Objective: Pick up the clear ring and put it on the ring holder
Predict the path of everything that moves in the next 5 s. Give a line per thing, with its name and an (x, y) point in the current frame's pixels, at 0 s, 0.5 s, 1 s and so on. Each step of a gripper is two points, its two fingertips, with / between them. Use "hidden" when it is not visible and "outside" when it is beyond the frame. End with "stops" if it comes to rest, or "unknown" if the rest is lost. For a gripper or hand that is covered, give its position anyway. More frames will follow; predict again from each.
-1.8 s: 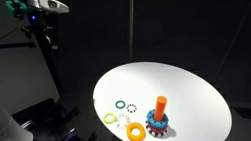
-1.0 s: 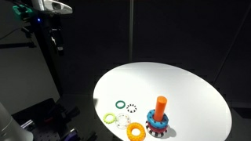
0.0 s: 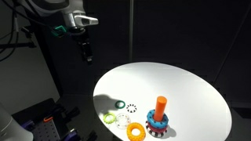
gripper: (89, 66)/(85, 62) (102, 81)/(95, 75) (114, 91)/(104, 83) (116, 95)/(105, 86) (115, 96)/(105, 87) (115, 101)/(105, 92) (118, 111)/(108, 101) (117, 119)/(108, 108) (120, 122)/(112, 110) (123, 121)/(114, 109) (122, 119)/(113, 108)

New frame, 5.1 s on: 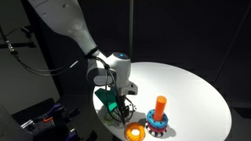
clear plastic ring: (121, 120) (122, 119) (123, 117) (126, 113) (131, 108) (139, 99) (149, 91) (155, 90) (160, 94) (162, 98) (161, 99)
gripper: (122, 119)/(113, 109) (121, 117)/(115, 111) (120, 116)/(118, 113) (123, 114)/(121, 111) (128, 109)/(125, 106) (135, 99)/(132, 96) (145, 90)/(142, 87) (151, 89)/(147, 86) (156, 94)/(152, 91) (158, 98)/(154, 94) (157, 97)/(153, 94)

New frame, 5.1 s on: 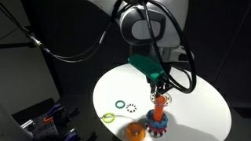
gripper: (157, 97)/(153, 93) (161, 101)/(149, 90) (164, 100)/(150, 87) (165, 97)/(152, 83) (166, 94)/(153, 81) (168, 93)/(155, 80) (168, 93)/(155, 81) stops

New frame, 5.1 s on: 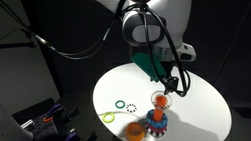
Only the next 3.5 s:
clear plastic ring: (161, 101) (162, 100) (159, 109) (157, 115) stops
gripper: (165, 94)/(153, 81) (164, 94)/(151, 82) (163, 95)/(150, 82) (160, 94)/(148, 81) (152, 94)/(140, 81) (145, 94)/(132, 82) (134, 88)/(122, 78) unknown

